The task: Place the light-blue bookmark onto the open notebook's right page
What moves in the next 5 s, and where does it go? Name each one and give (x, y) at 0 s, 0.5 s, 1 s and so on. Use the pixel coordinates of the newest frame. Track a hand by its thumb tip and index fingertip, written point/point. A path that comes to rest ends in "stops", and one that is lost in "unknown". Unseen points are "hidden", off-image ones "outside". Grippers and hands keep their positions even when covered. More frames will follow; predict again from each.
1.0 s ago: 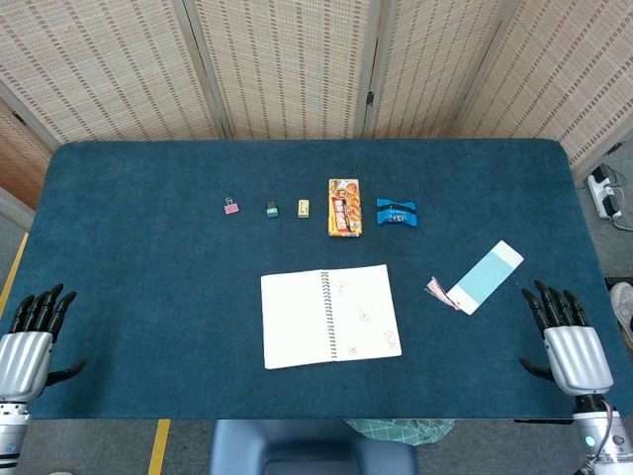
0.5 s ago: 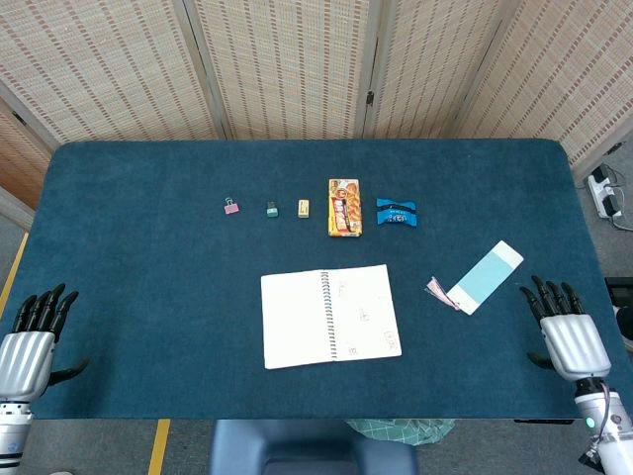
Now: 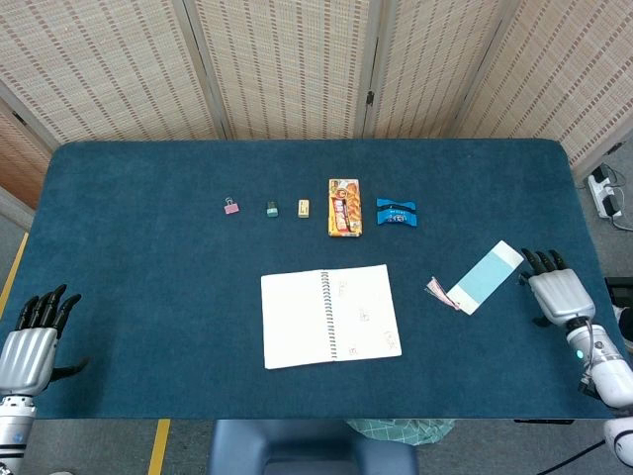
light-blue bookmark with tassel: (485, 278) (485, 278) (485, 278) (485, 278) (485, 278) (486, 277) (485, 276) (485, 277) (442, 279) (367, 309) (364, 337)
left robot hand: (88, 358)/(80, 295) (81, 353)/(71, 293) (79, 354)/(68, 293) (78, 353)/(68, 293) (80, 354)/(71, 292) (79, 353)/(67, 291) (77, 353)/(65, 291) (79, 354)/(68, 292) (81, 354)/(69, 292) (80, 358)/(69, 295) (83, 358)/(75, 294)
right robot hand: (533, 320)/(520, 278) (505, 309)/(492, 267) (484, 298)/(468, 269) (479, 300)/(461, 270) (483, 308)/(464, 273) (483, 307)/(465, 272) (483, 304)/(464, 267) (483, 304)/(465, 267) (445, 304)/(424, 266) (373, 333)/(347, 308) (362, 353)/(343, 345)

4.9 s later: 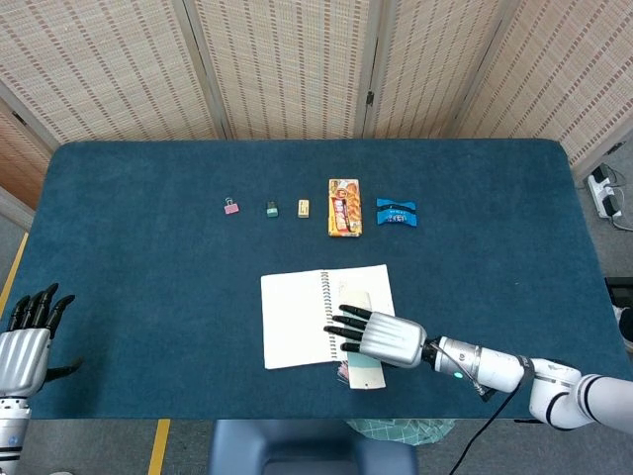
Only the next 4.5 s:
light-blue bookmark with tassel: (362, 339) (372, 329) (366, 320) (357, 312) stops
right robot hand: (360, 354)/(341, 346) (368, 347)/(351, 338) (363, 338)/(346, 331) (355, 331)/(338, 324) (353, 331)/(336, 324) (356, 335)/(340, 329) (355, 332)/(338, 324) (355, 332)/(338, 324) (357, 331)/(329, 320) (404, 312)/(374, 269)

